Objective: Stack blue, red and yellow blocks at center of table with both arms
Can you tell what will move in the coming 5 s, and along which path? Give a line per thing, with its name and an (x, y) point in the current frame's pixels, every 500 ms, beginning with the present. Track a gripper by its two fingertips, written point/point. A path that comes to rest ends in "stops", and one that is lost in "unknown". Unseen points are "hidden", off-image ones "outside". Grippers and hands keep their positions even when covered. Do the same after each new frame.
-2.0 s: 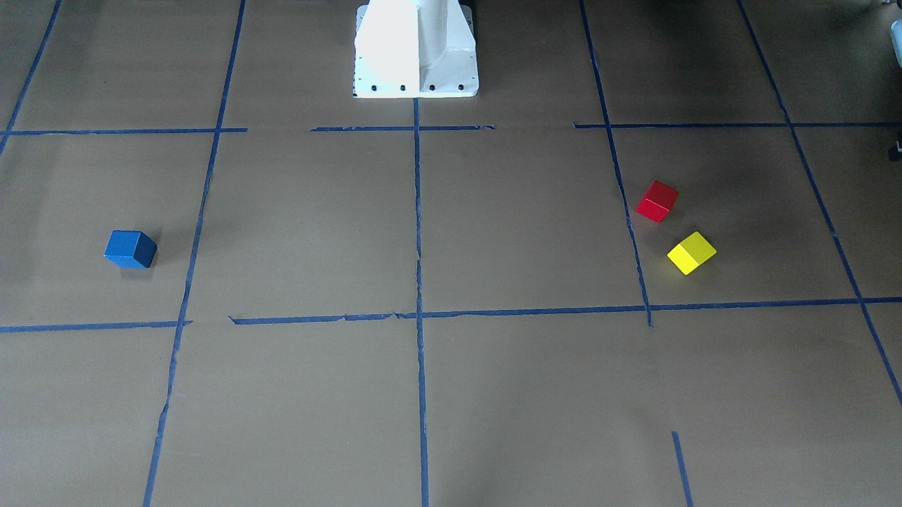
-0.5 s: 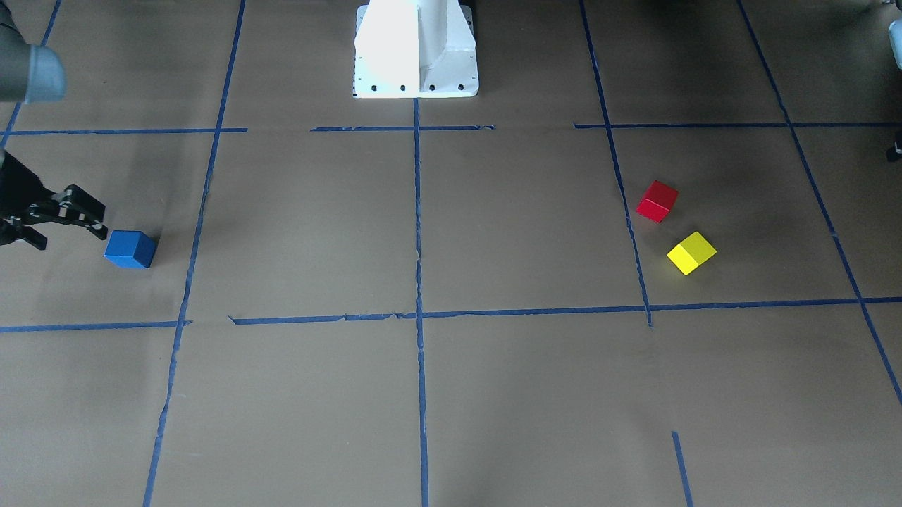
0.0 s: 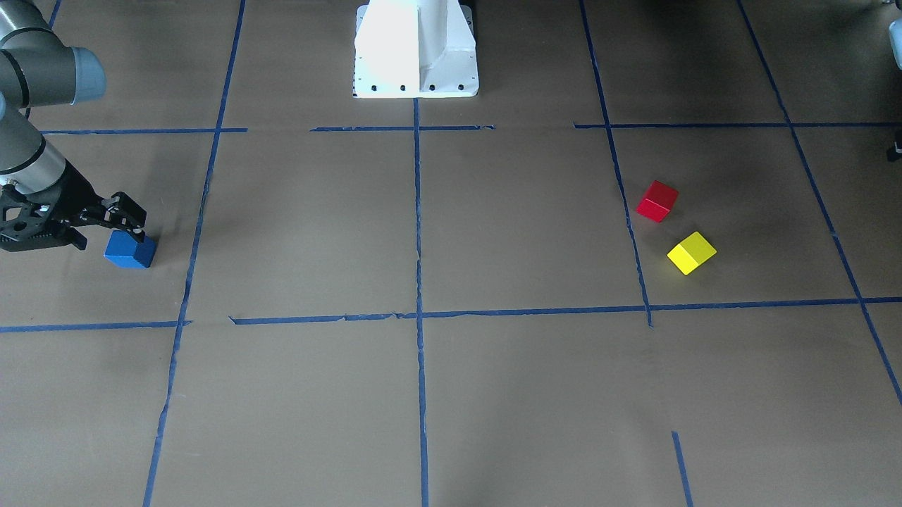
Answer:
blue block: (131, 249) (131, 249) (173, 252) (234, 255) (303, 250) (374, 242) (419, 237) stops
robot's left gripper: outside/(891, 156) outside/(891, 156) outside/(891, 156) outside/(890, 156) outside/(891, 156) outside/(890, 156) outside/(890, 156) outside/(890, 157) outside/(891, 168) outside/(897, 192) (895, 218)/(837, 201)
robot's right gripper: (144, 238)/(90, 245) (150, 240)/(98, 245) (159, 249)/(129, 253) (228, 254)/(198, 260) (364, 241)/(334, 245) (432, 233)/(404, 235) (436, 233)/(403, 234) (440, 242)/(388, 245) (326, 291)/(264, 301) (63, 300)/outside outside

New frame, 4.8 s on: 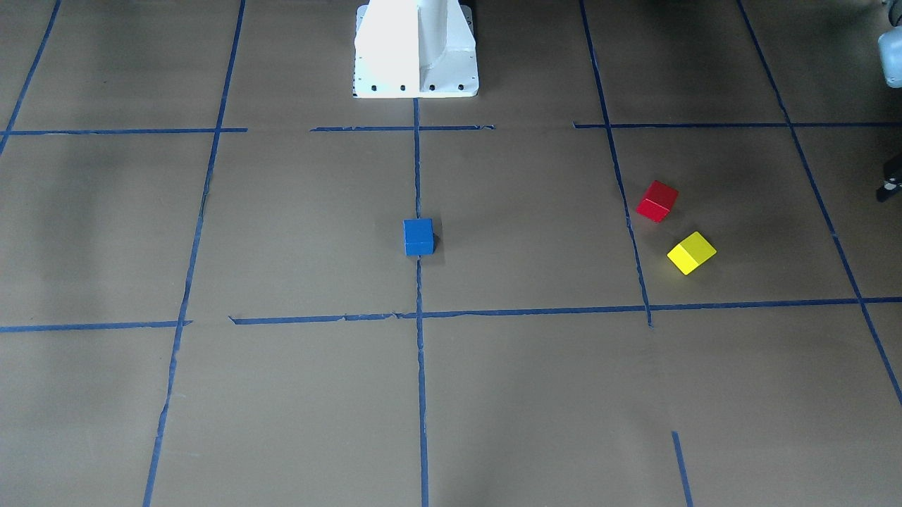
red block: (657, 201) (657, 201) (657, 201) (657, 201) (657, 201) (655, 201) (601, 202) (548, 202) (495, 205) (443, 212) (411, 216)
robot's left gripper: outside/(881, 197) (808, 225)/(756, 207) (715, 217)/(669, 199) (695, 200)/(650, 186) (687, 204)/(642, 191) (667, 210)/(632, 199) (650, 204)/(624, 196) (590, 206)/(561, 201) (491, 217)/(461, 216) (429, 223)/(399, 225) (427, 222)/(397, 224)

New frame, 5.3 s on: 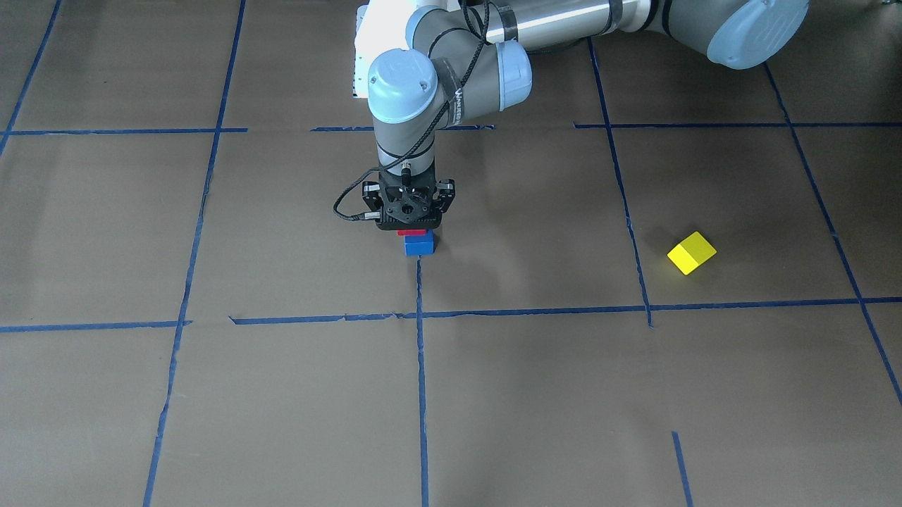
robot's left gripper: (426, 224)/(396, 225) (427, 228)/(397, 229) (431, 232)/(402, 233) (439, 233)/(396, 233) (479, 235)/(425, 230) (629, 255)/(575, 238) (726, 261)/(678, 229) (733, 261)/(693, 223) (720, 266)/(684, 230) (709, 271)/(672, 237) (704, 272)/(674, 245)

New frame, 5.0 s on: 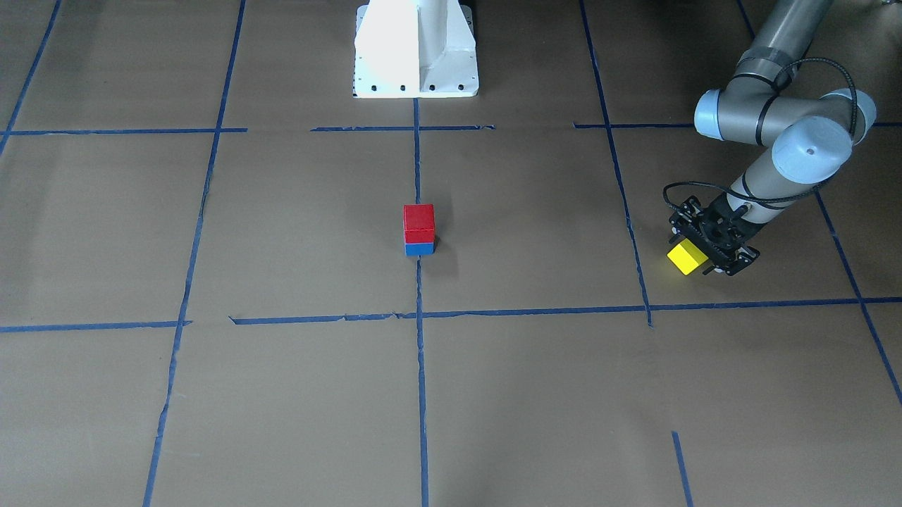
yellow block: (691, 254) (662, 242) (634, 230) (582, 212) (488, 183) (461, 190) (434, 197) (417, 202) (417, 205) stops
robot's left gripper: (705, 272)/(674, 244) (692, 267)/(669, 248) (671, 256)/(643, 242) (594, 215)/(562, 208) (503, 194)/(471, 192) (452, 201)/(420, 202) (435, 206)/(403, 207) (433, 214)/(401, 215) (435, 217)/(403, 217) stops

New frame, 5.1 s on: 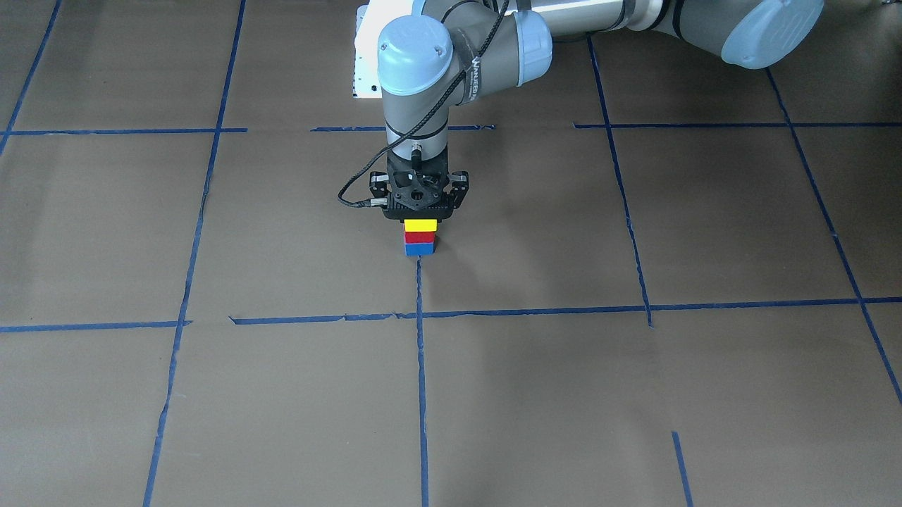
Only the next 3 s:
robot's left gripper: (436, 222)/(404, 222) (438, 222)/(401, 222) (448, 216)/(392, 216) (552, 218)/(493, 210) (769, 229)/(709, 211) outside/(877, 172) outside/(891, 150)

